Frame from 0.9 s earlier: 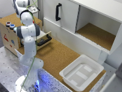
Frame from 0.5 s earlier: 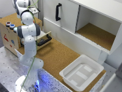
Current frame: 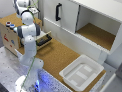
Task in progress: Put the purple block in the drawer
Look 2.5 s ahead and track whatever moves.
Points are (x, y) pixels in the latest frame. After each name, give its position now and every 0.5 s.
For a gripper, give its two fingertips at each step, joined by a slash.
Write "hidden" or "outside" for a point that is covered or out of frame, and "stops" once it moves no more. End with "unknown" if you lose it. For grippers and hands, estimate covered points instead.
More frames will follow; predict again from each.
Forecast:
robot gripper: (25, 22)/(28, 24) (26, 20)/(29, 22) (27, 22)/(30, 23) (29, 26)/(32, 28) (31, 32)/(33, 34) (32, 36)/(35, 39)

